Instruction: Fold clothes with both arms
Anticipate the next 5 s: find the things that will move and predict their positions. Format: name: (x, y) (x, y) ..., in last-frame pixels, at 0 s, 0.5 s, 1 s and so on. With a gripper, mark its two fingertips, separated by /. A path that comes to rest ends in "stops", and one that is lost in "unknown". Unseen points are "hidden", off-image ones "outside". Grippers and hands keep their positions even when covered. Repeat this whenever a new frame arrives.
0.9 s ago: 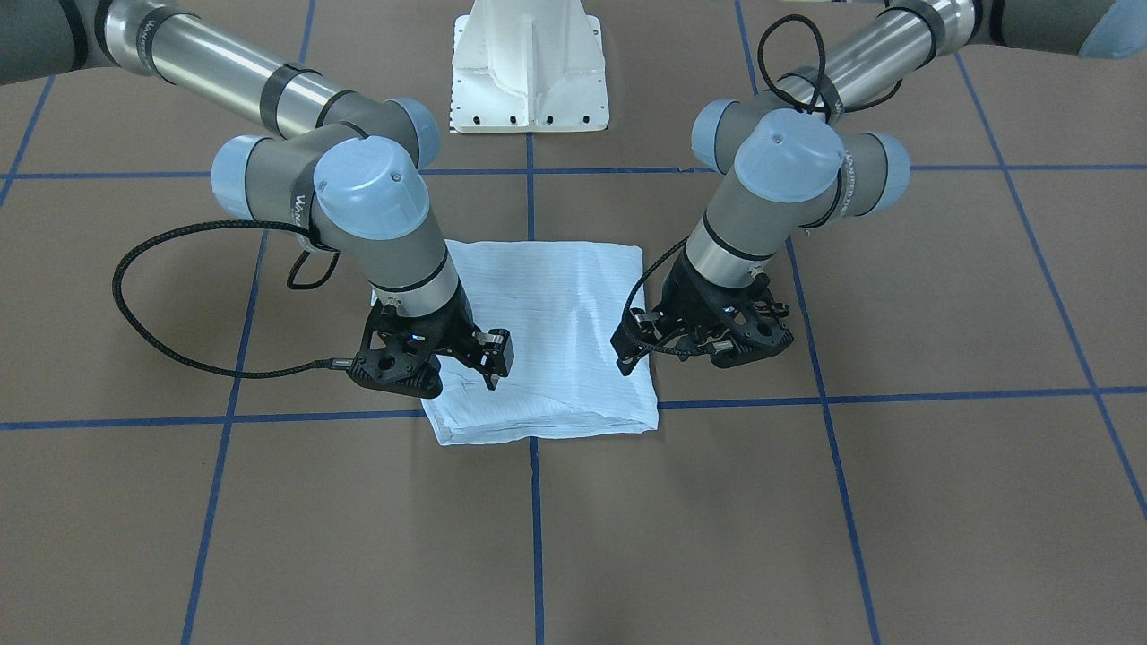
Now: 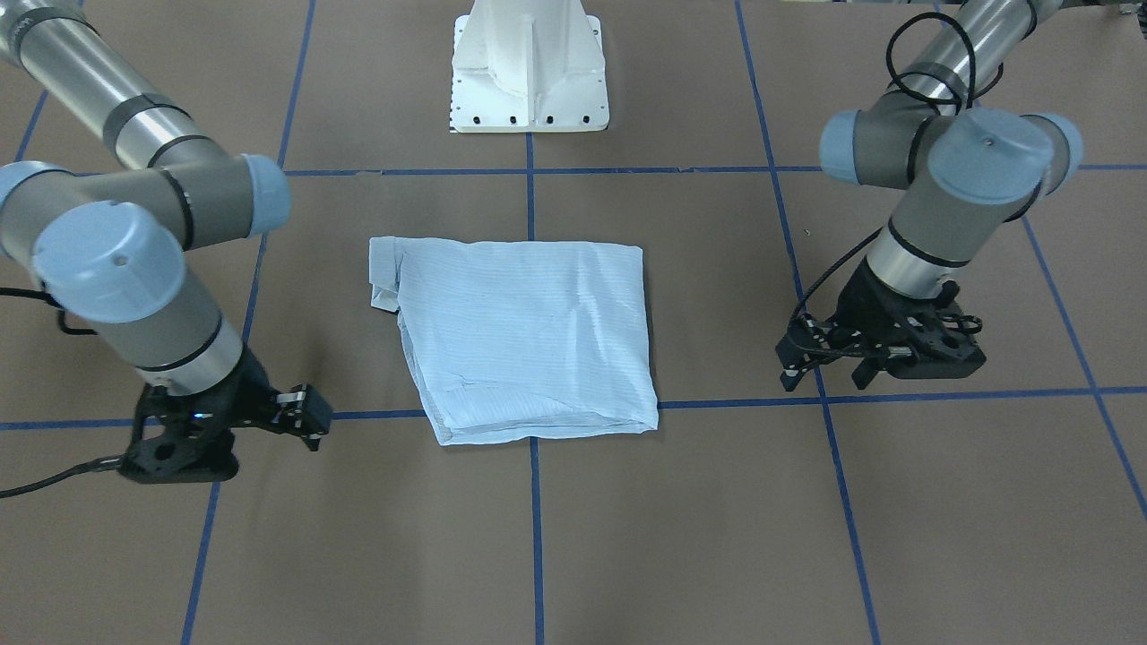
robot's left gripper: (897, 383)/(830, 381) (1103, 341)/(1027, 331) outside/(1077, 309) outside/(1125, 282) outside outside outside outside outside outside outside
robot's right gripper: (253, 452)/(169, 460) (51, 416)/outside outside outside outside outside outside outside stops

